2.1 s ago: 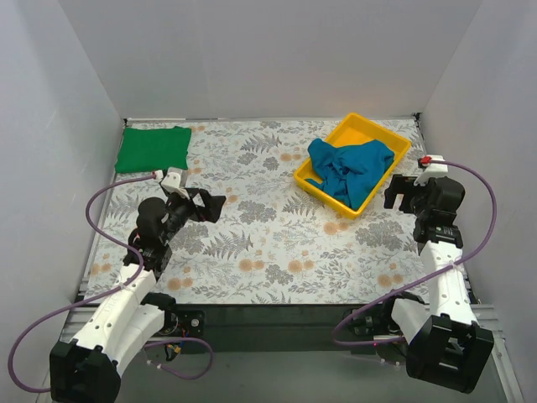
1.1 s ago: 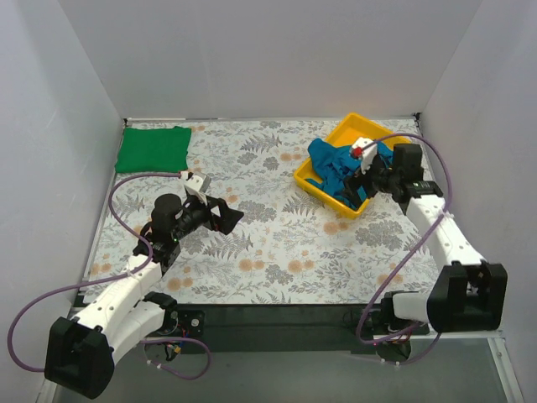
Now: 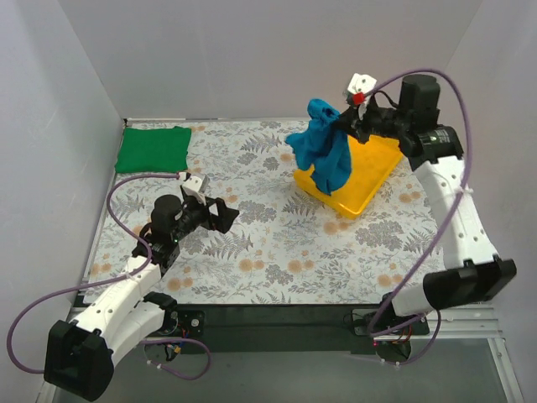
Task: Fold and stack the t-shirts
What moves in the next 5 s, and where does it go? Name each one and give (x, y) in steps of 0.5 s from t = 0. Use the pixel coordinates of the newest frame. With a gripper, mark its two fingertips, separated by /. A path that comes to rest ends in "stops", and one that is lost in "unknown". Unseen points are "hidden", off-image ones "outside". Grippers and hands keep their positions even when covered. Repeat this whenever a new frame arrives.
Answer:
teal t-shirt: (325, 146) (305, 190) (286, 234) (284, 240) stops
yellow plastic bin: (352, 165) (352, 165) (352, 165) (352, 165) (352, 165) (352, 165) (362, 172) (375, 181) (375, 180) (377, 177) (379, 159)
robot's left gripper: (215, 200)/(239, 211) (193, 189)/(222, 195) (192, 189)/(221, 195) (194, 189)/(223, 196) stops
robot's right gripper: (330, 123)/(330, 123) (298, 171)/(298, 171) (291, 210)/(293, 191) (332, 208)/(348, 191) (321, 178)/(337, 173) (308, 197)/(316, 189) (333, 205)/(334, 203) (352, 220)/(364, 200) (326, 179)/(347, 177) (338, 182)/(343, 181) (352, 176)/(355, 175)

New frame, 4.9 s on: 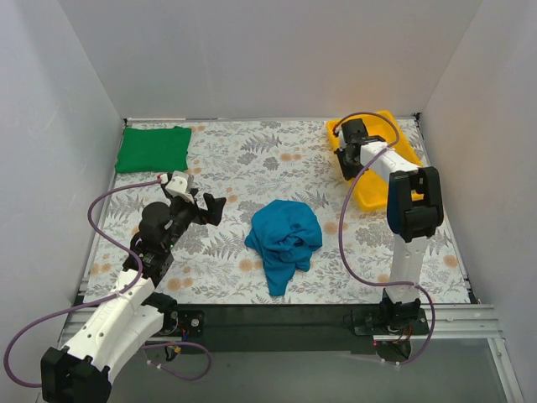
teal t-shirt: (284, 240) (284, 240) (284, 240) (284, 240) (284, 240) (284, 240) (284, 240) (284, 240) (285, 240) (280, 218) (271, 179)
yellow plastic bin: (377, 160) (393, 153) (407, 148) stops
robot's left gripper: (198, 189)/(226, 198) (200, 191)/(228, 200) (202, 191)/(229, 200) (213, 199)/(238, 208) (238, 226)/(255, 223) (253, 248)/(274, 240) (255, 247)/(277, 237) (269, 238)/(277, 234) (272, 225)/(273, 225) (273, 203)/(274, 203) (284, 122)/(286, 122)
robot's right gripper: (350, 179)/(352, 178) (366, 164)/(368, 163) (373, 159)/(377, 158) (346, 159)/(368, 144) (332, 221)/(345, 200) (338, 229)/(351, 209) (338, 228)/(351, 210) (339, 229)/(351, 210) (338, 231)/(349, 212) stops

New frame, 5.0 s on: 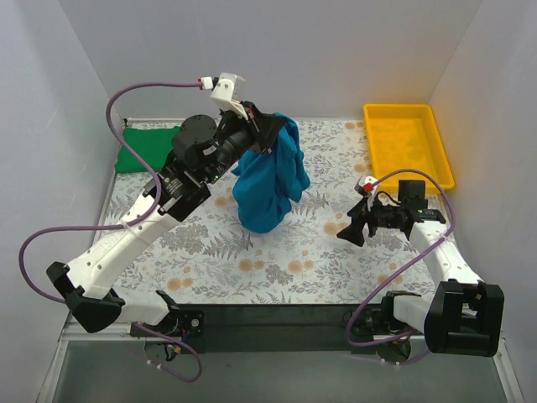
teal t-shirt: (270, 176) (277, 177) (278, 190) (290, 172) (276, 184) (289, 186) (289, 193) (300, 230) stops
robot's left gripper: (284, 118)/(286, 118) (285, 127)/(287, 128) (253, 136)/(256, 136) (237, 141)/(239, 141) (235, 144)/(238, 144) (240, 148)/(242, 149) (254, 167)/(256, 169) (265, 175)/(266, 177) (228, 152)/(247, 143) (249, 191)/(269, 193) (270, 219)/(290, 224)
robot's right gripper: (336, 234)/(346, 214) (300, 202)/(307, 180) (315, 158)/(315, 158) (339, 127)/(339, 127) (339, 137)/(339, 137) (344, 137)/(344, 137) (363, 139)/(363, 139) (365, 154)/(365, 154) (333, 157)/(343, 147) (327, 215)/(335, 196) (342, 227)/(351, 212)

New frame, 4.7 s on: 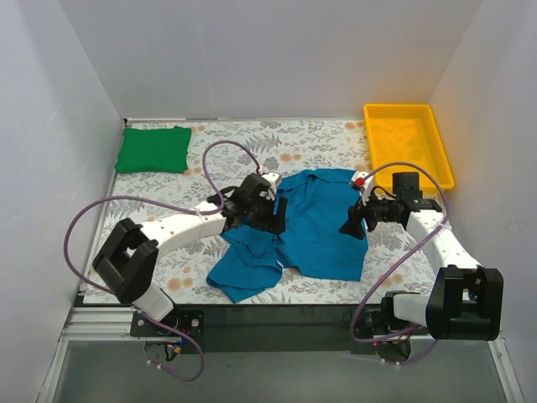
robot's left gripper: (266, 223)/(284, 228) (269, 221)/(283, 225) (274, 222)/(276, 223) (244, 171)/(246, 171) (216, 157)/(240, 154) (226, 248)/(241, 236) (240, 260)/(253, 248) (243, 260)/(251, 254) (247, 247)/(248, 246) (238, 261)/(249, 255) (241, 258)/(249, 253)
robot's right gripper: (339, 229)/(348, 214) (342, 227)/(352, 212) (342, 227)/(352, 213) (342, 227)/(351, 213) (343, 237)/(351, 220) (361, 262)/(367, 244) (355, 269)/(361, 255) (355, 266)/(359, 258) (359, 255)/(359, 255) stops

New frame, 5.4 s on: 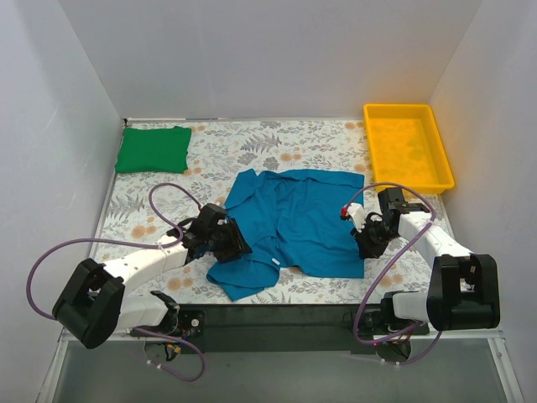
teal t-shirt: (293, 227) (293, 227) (293, 226) (295, 229) (300, 236) stops
robot's left gripper: (241, 256)/(251, 251) (241, 257)/(252, 252) (240, 246)/(242, 245) (205, 217)/(206, 216) (192, 222)/(194, 220) (186, 214)/(203, 203) (223, 218)/(233, 214) (230, 206)/(241, 204) (235, 206)/(245, 206) (235, 205)/(244, 206) (236, 206)/(238, 206)
robot's right gripper: (361, 256)/(361, 256) (361, 257)/(361, 257) (363, 253)/(363, 253) (384, 249)/(384, 249) (404, 257)/(404, 257) (394, 257)/(402, 247) (337, 237)/(340, 229) stops

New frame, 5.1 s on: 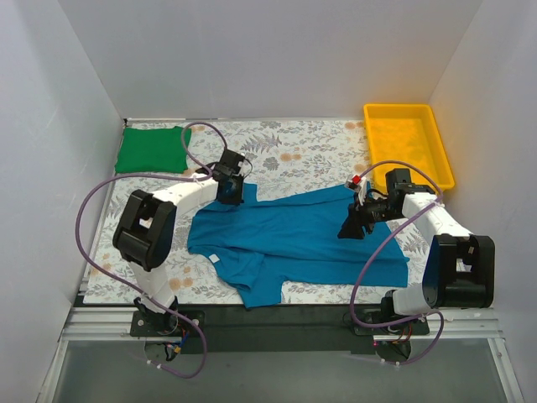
teal t-shirt: (300, 240) (299, 241) (296, 242) (290, 243) (290, 242) (291, 241) (292, 240) (280, 214) (277, 160) (283, 196) (288, 231)
robot's left gripper: (236, 203)/(237, 203) (219, 200)/(221, 200) (200, 209)/(202, 209) (194, 208)/(196, 208) (195, 207)/(197, 206) (195, 207)/(197, 206) (196, 206)/(198, 205) (184, 143)/(186, 142) (79, 67)/(81, 66) (99, 65)/(101, 65) (198, 143)/(200, 142)
robot's right gripper: (337, 235)/(341, 227) (345, 198)/(351, 192) (336, 200)/(343, 194) (303, 203)/(307, 198) (331, 182)/(337, 177) (324, 188)/(328, 185) (330, 179)/(330, 179) (349, 142)/(349, 142) (484, 55)/(484, 55) (474, 48)/(474, 48) (354, 163)/(354, 163)

